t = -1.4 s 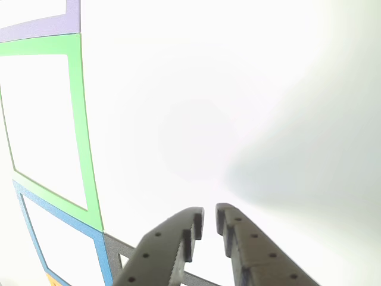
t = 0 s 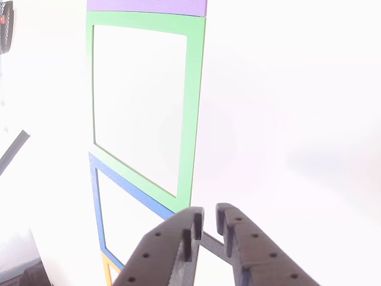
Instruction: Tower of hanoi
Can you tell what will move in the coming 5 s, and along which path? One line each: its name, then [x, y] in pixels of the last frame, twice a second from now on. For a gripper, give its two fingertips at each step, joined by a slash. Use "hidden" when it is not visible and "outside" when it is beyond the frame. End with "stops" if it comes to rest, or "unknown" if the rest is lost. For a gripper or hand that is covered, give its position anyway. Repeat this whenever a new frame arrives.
small red cube: hidden hidden hidden hidden hidden hidden hidden hidden [340, 247] [273, 222] [235, 197]
green block: hidden hidden hidden hidden hidden hidden hidden hidden [330, 256] [267, 231] [230, 210]

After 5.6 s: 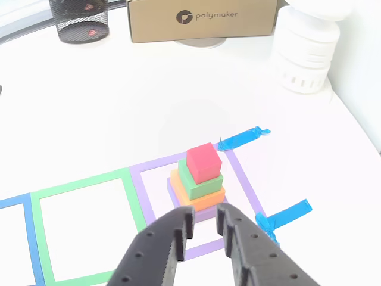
small red cube: [204, 163] [257, 159] [266, 204] [257, 201] [213, 197] [177, 215] [142, 234] [141, 228] [141, 223] [148, 231] [164, 246]
green block: [200, 178] [250, 170] [260, 216] [251, 213] [206, 214] [174, 233] [141, 251] [141, 249] [142, 246] [147, 256] [161, 270]
dark grey gripper: [191, 209]/[220, 206] [197, 209]/[220, 206] [197, 209]/[220, 206] [197, 209]/[220, 206] [141, 206]/[220, 206] [103, 209]/[220, 206] [65, 212]/[220, 206] [65, 212]/[220, 206] [65, 212]/[220, 206] [65, 212]/[220, 206] [72, 211]/[220, 206]

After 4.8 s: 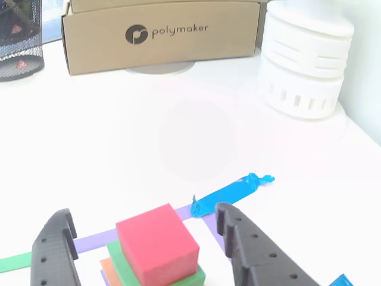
small red cube: [158, 248] [173, 244] [184, 228] [190, 221] [190, 232] [188, 227] stops
green block: [156, 272] [168, 268] [180, 254] [188, 249] [198, 261] [198, 269] [221, 272] [244, 259] [260, 177] [282, 129] [344, 131]
dark grey gripper: [65, 212]/[220, 206] [82, 209]/[220, 206] [102, 208]/[220, 206] [124, 206]/[220, 206] [150, 206]/[220, 206] stops

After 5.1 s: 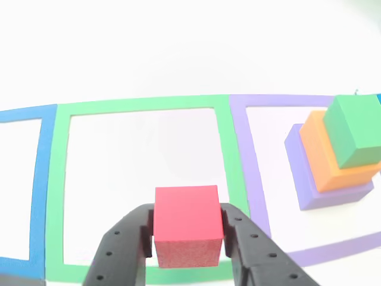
small red cube: [188, 227] [188, 227] [188, 227] [188, 227] [188, 227] [188, 227] [187, 238] [179, 247] hidden [133, 208] [104, 180]
green block: [358, 131] [380, 163] [380, 163] [380, 163] [380, 152] [380, 146] hidden [380, 154] [352, 221] [291, 172] [209, 123]
dark grey gripper: [150, 206]/[220, 206] [150, 206]/[220, 206] [150, 206]/[220, 206] [150, 206]/[220, 206] [150, 206]/[220, 206] [150, 206]/[220, 206] [149, 206]/[220, 206] [114, 207]/[220, 206] [120, 207]/[220, 206] [167, 207]/[220, 206] [175, 207]/[220, 206]

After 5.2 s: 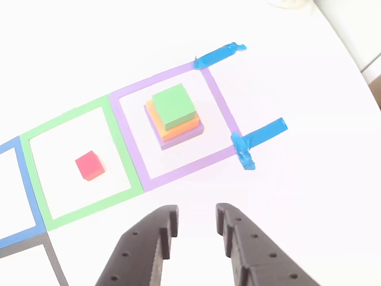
small red cube: [90, 166] [45, 202] [22, 266] [2, 282] hidden hidden hidden hidden hidden hidden hidden
green block: [174, 107] [127, 122] [138, 172] [141, 181] [164, 240] [170, 239] [170, 234] [172, 227] [175, 221] [177, 216] [177, 216]
dark grey gripper: [174, 207]/[220, 206] [111, 207]/[220, 206] [68, 212]/[220, 206] [65, 212]/[220, 206] [65, 212]/[220, 206] [65, 212]/[220, 206] [69, 211]/[220, 206] [90, 209]/[220, 206] [110, 208]/[220, 206] [127, 206]/[220, 206] [127, 206]/[220, 206]

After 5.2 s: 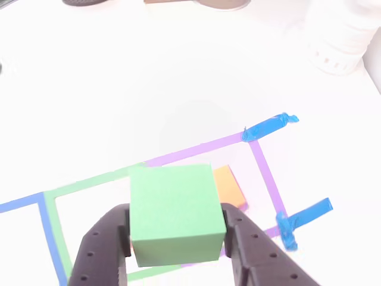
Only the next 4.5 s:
small red cube: hidden hidden [254, 149] [299, 198] [336, 271] [353, 272] [370, 273] [380, 274] hidden hidden

